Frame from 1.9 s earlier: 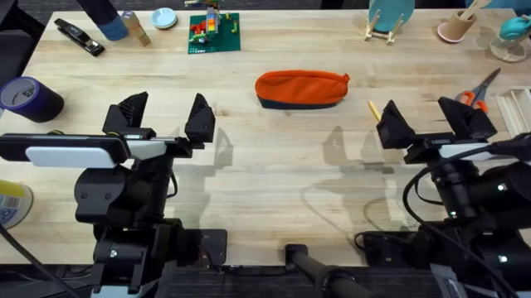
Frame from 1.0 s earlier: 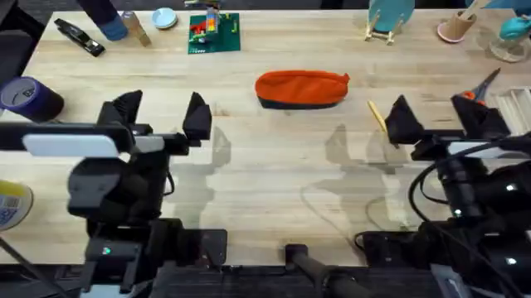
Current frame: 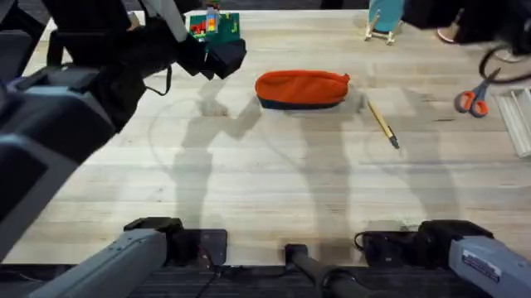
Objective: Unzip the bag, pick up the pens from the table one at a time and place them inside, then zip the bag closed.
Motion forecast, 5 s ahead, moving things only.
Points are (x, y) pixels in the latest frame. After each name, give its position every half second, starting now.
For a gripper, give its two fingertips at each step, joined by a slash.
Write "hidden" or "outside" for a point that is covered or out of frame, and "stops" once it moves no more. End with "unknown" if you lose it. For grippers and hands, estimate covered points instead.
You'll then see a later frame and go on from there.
robot's left gripper: (203, 4)/(240, 37) (208, 10)/(234, 45) (212, 13)/(236, 48) (230, 33)/(249, 66) (249, 52)/(263, 83) (259, 56)/(272, 86) (265, 62)/(276, 85) (272, 75)/(272, 75) stops
robot's right gripper: outside outside outside outside outside outside outside outside (388, 5)/(432, 4) (387, 22)/(418, 48) (389, 19)/(414, 55)

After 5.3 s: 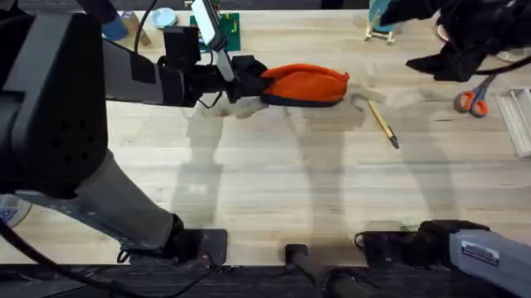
robot's right gripper: (386, 23)/(410, 60) (370, 45)/(393, 80) (350, 53)/(372, 83) (343, 57)/(364, 87) (337, 59)/(354, 84) (341, 64)/(351, 79) (346, 73)/(347, 74) (346, 73)/(346, 73) (346, 74)/(346, 74) (347, 72)/(347, 73) (350, 66)/(350, 66)

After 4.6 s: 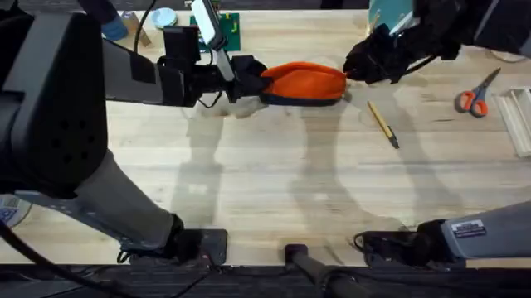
robot's right gripper: (348, 71)/(348, 71) (350, 65)/(350, 65) (350, 64)/(350, 65) (349, 63)/(349, 63) (335, 55)/(336, 56) (323, 49)/(323, 49) (304, 53)/(304, 53) (281, 57)/(281, 57) (270, 56)/(270, 56) (257, 55)/(261, 56) (232, 49)/(266, 65)

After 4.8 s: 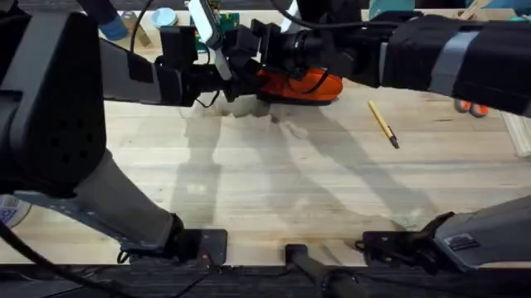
robot's left gripper: (269, 74)/(269, 74) (269, 74)/(269, 74) (269, 73)/(269, 74) (269, 73)/(269, 73) (261, 58)/(276, 87) (240, 37)/(261, 68) (225, 44)/(251, 77) (216, 40)/(246, 77) stops
robot's right gripper: (230, 52)/(264, 66) (235, 48)/(267, 64) (261, 18)/(293, 40) (289, 21)/(321, 41) (289, 24)/(321, 43) (291, 34)/(326, 45) (302, 21)/(341, 25) (325, 6)/(345, 2) (339, 11)/(339, 11) (337, 8)/(337, 8) outside

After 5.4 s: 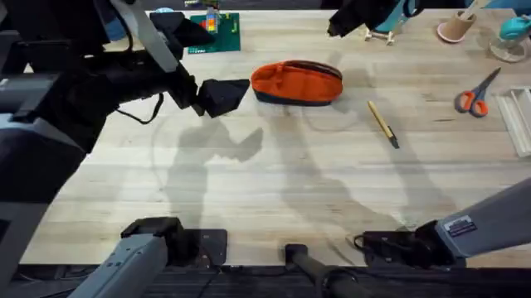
robot's right gripper: (331, 30)/(331, 30) (327, 48)/(327, 48) (322, 58)/(322, 58) (317, 69)/(317, 69) (312, 77)/(313, 77) (308, 81)/(313, 76) (299, 91)/(316, 71) (300, 92)/(317, 72) (307, 77)/(326, 54) (327, 64)/(349, 40) (356, 53)/(385, 32)

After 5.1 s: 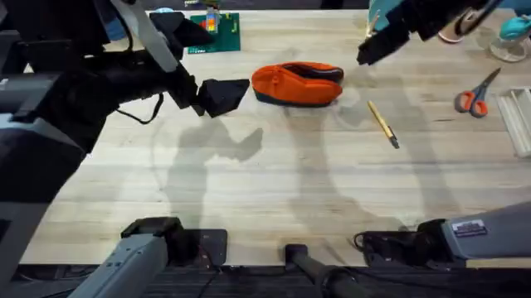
robot's right gripper: (360, 58)/(389, 37) (384, 65)/(419, 46) (381, 88)/(413, 73) (380, 91)/(412, 77) (372, 99)/(401, 87) (369, 109)/(396, 98) (366, 121)/(393, 110) (367, 123)/(394, 111) (366, 125)/(393, 112) (379, 117)/(379, 117) (382, 113)/(382, 113)

